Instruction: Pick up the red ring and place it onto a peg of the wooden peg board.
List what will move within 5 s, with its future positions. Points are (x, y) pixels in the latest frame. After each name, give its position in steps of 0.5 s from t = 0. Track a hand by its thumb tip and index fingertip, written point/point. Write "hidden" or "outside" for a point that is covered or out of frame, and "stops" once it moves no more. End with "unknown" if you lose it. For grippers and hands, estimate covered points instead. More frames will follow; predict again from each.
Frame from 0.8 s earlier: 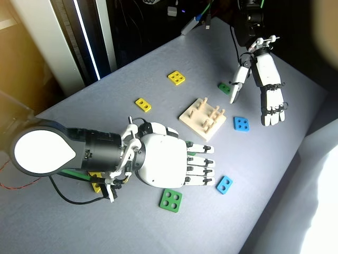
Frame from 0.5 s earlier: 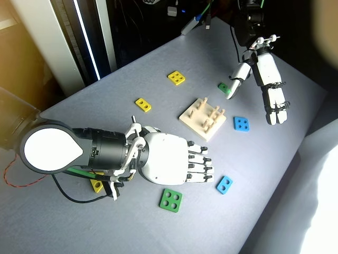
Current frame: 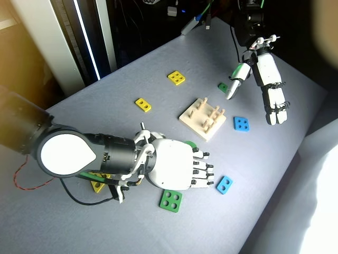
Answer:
left robot hand: (176, 147)/(205, 155) (180, 149)/(202, 154) (181, 149)/(201, 152) (182, 148)/(200, 150) (183, 148)/(199, 149) (183, 147)/(198, 148) (185, 144)/(199, 145) (187, 141)/(201, 141) (194, 120)/(208, 120) (199, 98)/(213, 96) (199, 89)/(213, 86)
right robot hand: (227, 98)/(273, 124) (228, 98)/(273, 124) (228, 99)/(273, 125) (229, 99)/(274, 125) (230, 99)/(275, 125) (230, 100)/(276, 125) (230, 100)/(275, 125) (229, 100)/(275, 125) (230, 99)/(276, 124) (230, 98)/(279, 123) (231, 98)/(282, 122)

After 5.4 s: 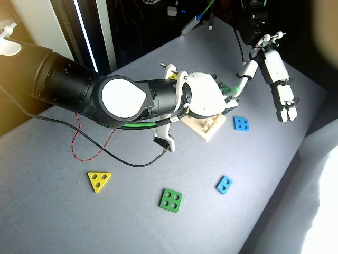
left robot hand: (199, 88)/(212, 85) (198, 88)/(211, 85) (198, 92)/(211, 89) (197, 93)/(210, 90) (197, 95)/(211, 92) (197, 99)/(210, 96) (196, 100)/(210, 97) (192, 101)/(208, 99) (187, 101)/(205, 101) (175, 91)/(231, 96) (165, 80)/(258, 91)
right robot hand: (232, 98)/(284, 122) (232, 98)/(285, 122) (235, 97)/(286, 122) (235, 97)/(285, 122) (235, 97)/(286, 122) (235, 97)/(287, 122) (236, 97)/(287, 122) (236, 96)/(288, 121) (237, 95)/(289, 119) (238, 76)/(305, 96) (239, 58)/(321, 72)

